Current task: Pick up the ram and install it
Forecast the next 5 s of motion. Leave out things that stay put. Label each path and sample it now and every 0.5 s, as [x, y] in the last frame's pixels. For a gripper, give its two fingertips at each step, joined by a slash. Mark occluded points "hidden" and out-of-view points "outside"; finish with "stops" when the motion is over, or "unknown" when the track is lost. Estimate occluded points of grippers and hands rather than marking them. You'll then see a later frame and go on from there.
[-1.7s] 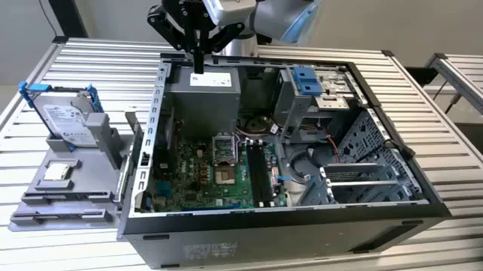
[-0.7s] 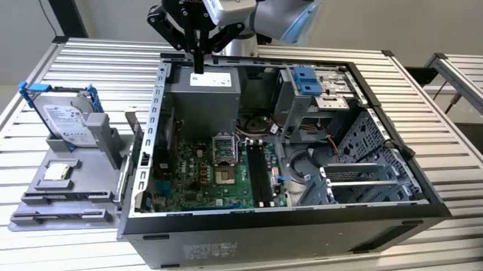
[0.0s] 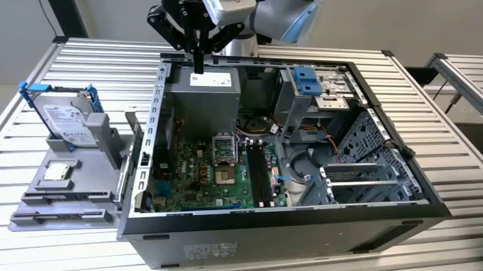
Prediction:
black two-finger gripper: [196, 73]/[202, 73] [196, 73]/[202, 73] [194, 73]/[199, 73] [189, 73]/[194, 73] [180, 73]/[185, 73] [170, 72]/[175, 72] [159, 72]/[165, 72] [148, 72]/[153, 72] [136, 72]/[142, 72] [125, 72]/[130, 72] [112, 72]/[118, 72]

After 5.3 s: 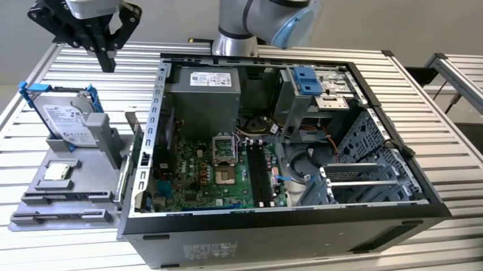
black two-finger gripper: [106, 72]/[111, 72] [93, 72]/[98, 72] [80, 71]/[85, 71] [66, 71]/[71, 71] [53, 71]/[58, 71] [39, 70]/[45, 70] [28, 70]/[33, 70] [26, 70]/[31, 70] [24, 70]/[29, 70] stops

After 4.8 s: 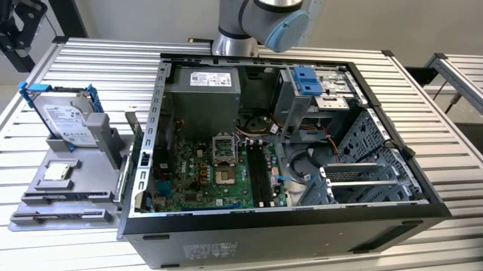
black two-finger gripper: [23, 72]/[28, 72] [20, 75]/[25, 75] [16, 79]/[22, 79] [12, 84]/[17, 84] [9, 86]/[15, 86] [8, 87]/[13, 87] outside outside outside outside outside

